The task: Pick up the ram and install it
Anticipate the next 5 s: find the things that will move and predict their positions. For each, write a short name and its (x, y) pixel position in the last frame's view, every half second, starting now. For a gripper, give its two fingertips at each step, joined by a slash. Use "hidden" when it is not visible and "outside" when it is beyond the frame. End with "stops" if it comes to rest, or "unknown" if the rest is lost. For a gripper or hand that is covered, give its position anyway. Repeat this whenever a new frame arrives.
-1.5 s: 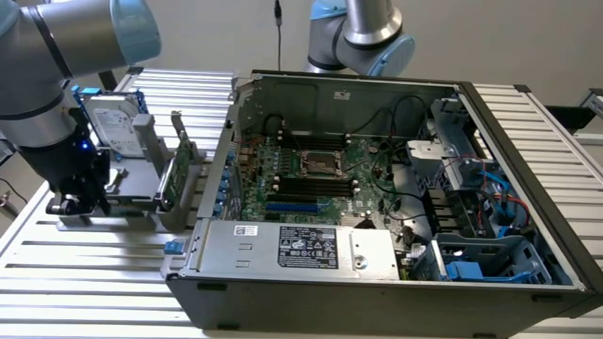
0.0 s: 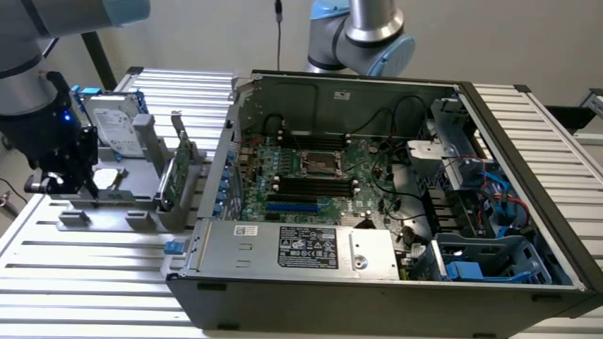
green RAM stick: (93, 196) (91, 185) (89, 175) (87, 164) (91, 156) (106, 152) (120, 147) (135, 143) (150, 139) (168, 137) (185, 135)
gripper: (91, 196)/(90, 198) (85, 187)/(83, 189) (81, 177)/(80, 179) (84, 166)/(83, 168) (91, 156)/(90, 158) (103, 148)/(101, 150) (118, 145)/(117, 147) (135, 142)/(134, 144) (151, 138)/(150, 140) (168, 135)/(167, 137) (185, 133)/(184, 135)

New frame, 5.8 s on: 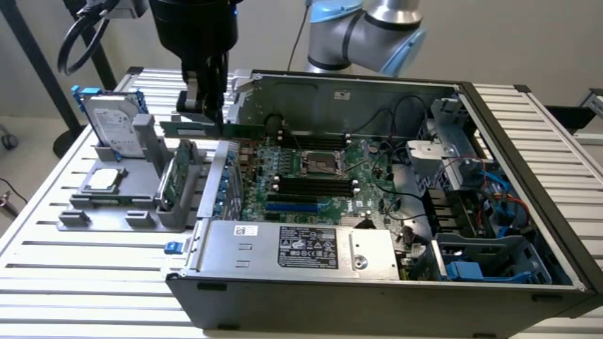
green RAM stick: (213, 131) (231, 131) (248, 131) (264, 130) (276, 128) (285, 122) (292, 118) (299, 120) (306, 122) (313, 124) (318, 127)
gripper: (213, 131)/(213, 133) (231, 130)/(230, 132) (248, 130)/(247, 132) (265, 131)/(265, 133) (278, 129)/(278, 131) (285, 122)/(285, 124) (292, 118)/(291, 119) (303, 117)/(303, 119) (312, 119)/(312, 121) (315, 123)/(315, 125) (319, 128)/(319, 129)

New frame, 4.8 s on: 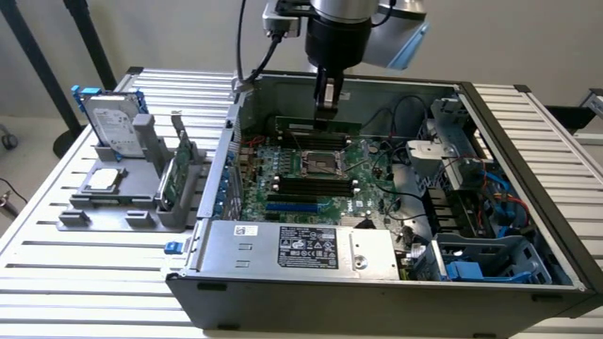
green RAM stick: (318, 125) (319, 131) (319, 136) (319, 141) (319, 147) (319, 149) (319, 150) (319, 151) (319, 152) (319, 156) (318, 161)
gripper: (318, 126)/(318, 127) (319, 130)/(319, 132) (319, 135)/(319, 137) (318, 140)/(318, 141) (319, 146)/(319, 148) (319, 149)/(319, 151) (319, 149)/(319, 151) (319, 149)/(319, 151) (319, 151)/(319, 153) (319, 156)/(318, 157) (318, 160)/(318, 162)

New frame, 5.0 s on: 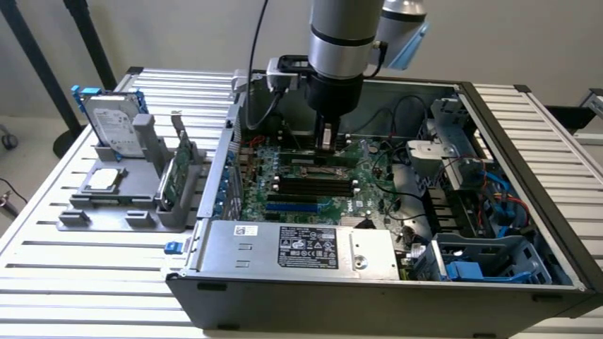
green RAM stick: (318, 161) (318, 165) (318, 170) (318, 174) (317, 178) (317, 180) stops
gripper: (318, 160)/(318, 162) (318, 165)/(318, 166) (318, 169)/(318, 170) (317, 173)/(317, 174) (317, 175)/(317, 177) (316, 178)/(316, 180) stops

